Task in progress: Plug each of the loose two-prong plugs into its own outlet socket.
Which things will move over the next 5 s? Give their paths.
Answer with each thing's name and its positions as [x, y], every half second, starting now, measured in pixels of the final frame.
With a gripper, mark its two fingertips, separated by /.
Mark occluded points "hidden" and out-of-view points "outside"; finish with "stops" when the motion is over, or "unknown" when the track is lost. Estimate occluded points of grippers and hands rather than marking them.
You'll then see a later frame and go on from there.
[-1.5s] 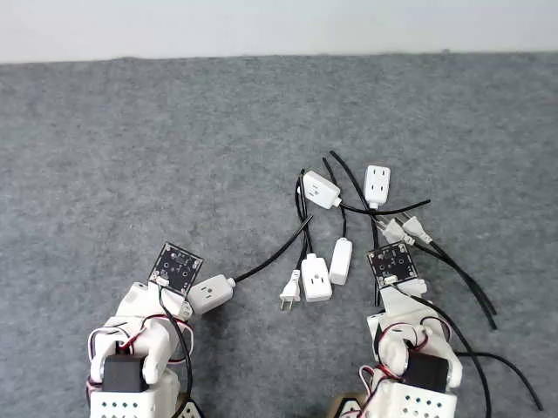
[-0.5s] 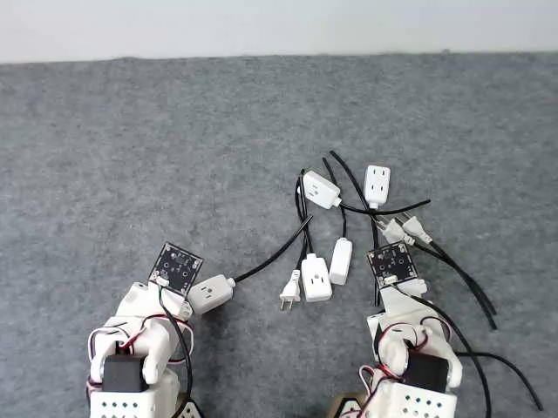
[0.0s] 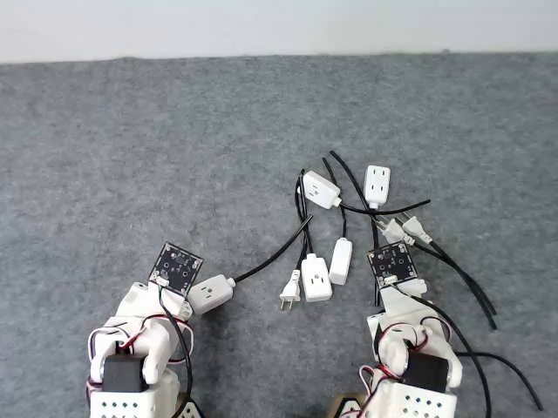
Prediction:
left gripper: [159, 300]/[166, 303] [159, 300]/[166, 303] [159, 300]/[166, 303] [159, 300]/[166, 303] [159, 300]/[166, 303] [159, 300]/[166, 303] [159, 300]/[166, 303] [106, 303]/[110, 297] [53, 306]/[55, 290] [0, 309]/[0, 284] outside
right gripper: [390, 305]/[398, 303] [390, 305]/[398, 303] [390, 305]/[398, 303] [390, 305]/[398, 303] [390, 305]/[398, 303] [390, 305]/[398, 303] [390, 305]/[398, 303] [409, 289]/[421, 287] [429, 274]/[445, 271] [449, 259]/[468, 255] [453, 272]/[472, 270]

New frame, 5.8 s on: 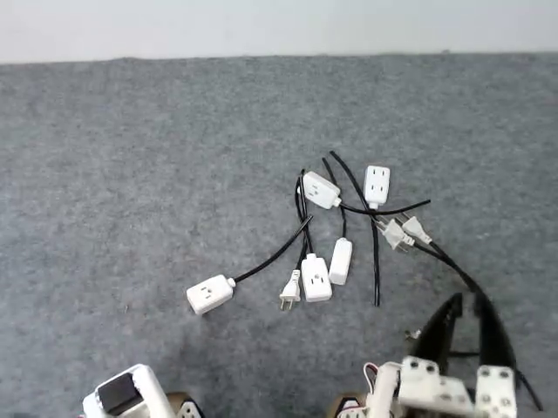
white outlet socket with cord: [320, 190] [320, 190] [320, 190] hidden hidden [320, 190] [320, 190] [319, 189] [315, 189] [310, 189] [306, 190]
left gripper: outside [118, 232]/[169, 240] [172, 249]/[208, 281] [179, 246]/[214, 278] [171, 234]/[214, 256] [179, 242]/[225, 259] [193, 259]/[238, 275] [194, 259]/[240, 275] [194, 260]/[240, 275] [194, 260]/[240, 276] [181, 251]/[227, 265]
right gripper: [459, 293]/[478, 293] [408, 270]/[466, 247] [338, 252]/[389, 227] [321, 252]/[362, 234] [322, 260]/[358, 246] [323, 266]/[357, 253] [327, 268]/[359, 256] [327, 272]/[355, 261] [322, 270]/[348, 260] [318, 267]/[344, 256] [305, 311]/[327, 295]

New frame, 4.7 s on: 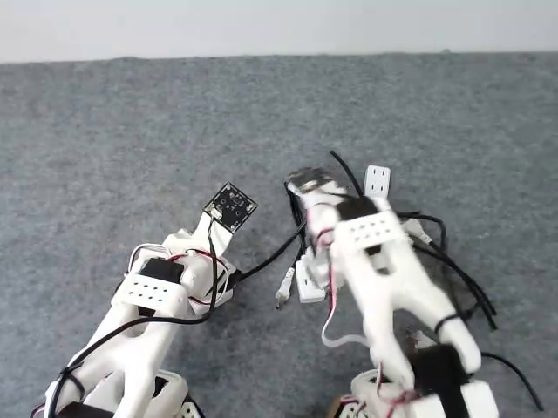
white outlet socket with cord: [310, 280] hidden [314, 275] [327, 263] stops
white two-prong plug with cord: [284, 287] hidden hidden [307, 270] stops
left gripper: [194, 260]/[241, 276] [177, 248]/[223, 260] [172, 244]/[221, 254] [153, 238]/[205, 240] [153, 238]/[208, 240] [153, 238]/[209, 241] stops
right gripper: [316, 266]/[342, 254] [303, 327]/[325, 310] [319, 324]/[340, 306] [355, 304]/[374, 282] [386, 297]/[409, 279] [407, 325]/[431, 307] [411, 353]/[429, 333] [408, 354]/[423, 336] [408, 348]/[418, 336] [410, 326]/[419, 315] [412, 303]/[420, 293]

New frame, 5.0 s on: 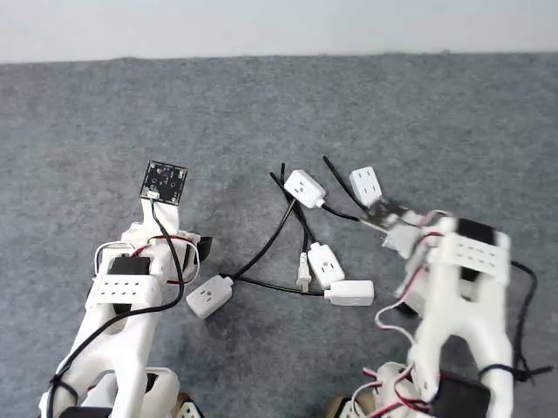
white outlet socket with cord: [350, 293] [340, 295] [338, 296] [338, 296] [338, 296] [338, 296] hidden hidden hidden hidden hidden
left gripper: [157, 235]/[212, 238] [180, 230]/[232, 243] [194, 223]/[245, 240] [196, 219]/[248, 236] [209, 182]/[261, 198] [235, 159]/[287, 180] [238, 160]/[289, 181] [235, 170]/[284, 191] [153, 139]/[205, 140] [146, 143]/[194, 141] [139, 138]/[188, 136]
right gripper: [412, 303]/[420, 293] [354, 268]/[364, 261] [342, 233]/[352, 227] [324, 211]/[334, 206] [291, 202]/[302, 196] [285, 211]/[296, 205] [277, 222]/[288, 216] [273, 233]/[283, 226] [293, 267]/[303, 260] [284, 293]/[295, 286] [290, 314]/[300, 305]

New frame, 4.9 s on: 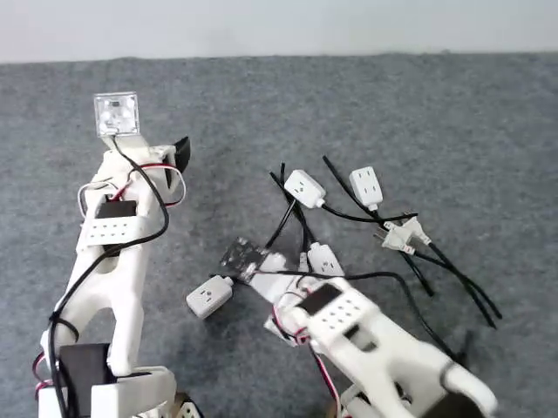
white two-prong plug with cord: [303, 272] [313, 259] [313, 259] [313, 259] [313, 259] [313, 259] [313, 259] [313, 259] hidden hidden hidden
left gripper: [139, 138]/[188, 136] [139, 138]/[187, 136] [139, 138]/[187, 136] [139, 138]/[187, 136] [139, 138]/[187, 136] [139, 138]/[187, 136] [153, 137]/[201, 139] [195, 153]/[243, 165] [213, 164]/[260, 182] [224, 174]/[270, 196] [235, 184]/[280, 209]
right gripper: [289, 313]/[298, 304] [294, 320]/[305, 308] [298, 327]/[310, 314] [293, 344]/[303, 332] [291, 339]/[300, 329] [289, 335]/[297, 326] [296, 313]/[304, 305] [312, 266]/[321, 259] [309, 248]/[318, 242] [301, 239]/[310, 233] [293, 230]/[302, 224]

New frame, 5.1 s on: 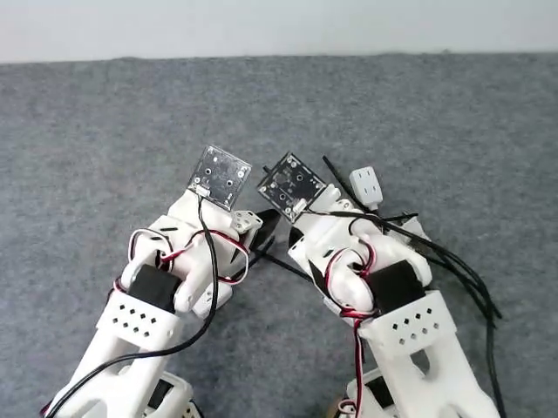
left gripper: [237, 185]/[282, 212] [240, 188]/[283, 214] [244, 190]/[284, 216] [239, 190]/[276, 215] [231, 186]/[264, 210] [243, 191]/[275, 217] [251, 195]/[286, 219] [262, 204]/[296, 232] [264, 204]/[299, 233] [242, 193]/[282, 213] [201, 178]/[246, 184]
right gripper: [291, 228]/[300, 222] [292, 230]/[300, 224] [292, 232]/[301, 226] [288, 236]/[297, 230] [285, 241]/[294, 234] [287, 241]/[295, 234] [292, 237]/[300, 231] [290, 239]/[298, 233] [292, 240]/[304, 231] [298, 241]/[316, 226] [303, 244]/[327, 224]

